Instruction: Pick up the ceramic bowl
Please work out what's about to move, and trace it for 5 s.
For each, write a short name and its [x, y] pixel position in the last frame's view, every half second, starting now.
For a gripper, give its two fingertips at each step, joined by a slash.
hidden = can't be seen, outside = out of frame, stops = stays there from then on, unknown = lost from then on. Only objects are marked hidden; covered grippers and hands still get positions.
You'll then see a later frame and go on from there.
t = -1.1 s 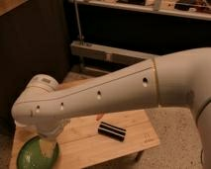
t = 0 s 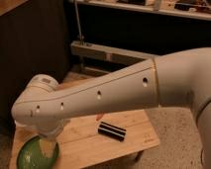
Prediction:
robot's right gripper: [48, 153]/[64, 121] [48, 153]/[64, 121] [48, 153]/[64, 121] [51, 137]/[70, 113] [60, 118]/[79, 105] [51, 124]/[71, 113] [38, 133]/[59, 120] [36, 138]/[57, 125] [35, 145]/[54, 132] [36, 145]/[51, 135] [43, 140]/[58, 130]

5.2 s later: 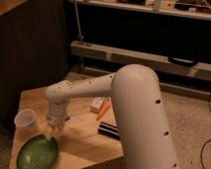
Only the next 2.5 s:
green ceramic bowl: [38, 155] [38, 155] [38, 155] [37, 154] [36, 151] [38, 139]
robot's right gripper: [44, 139]/[58, 130] [40, 143]/[54, 133] [39, 146]/[53, 135] [43, 145]/[49, 141] [51, 136]/[52, 135] [52, 121]/[53, 121]

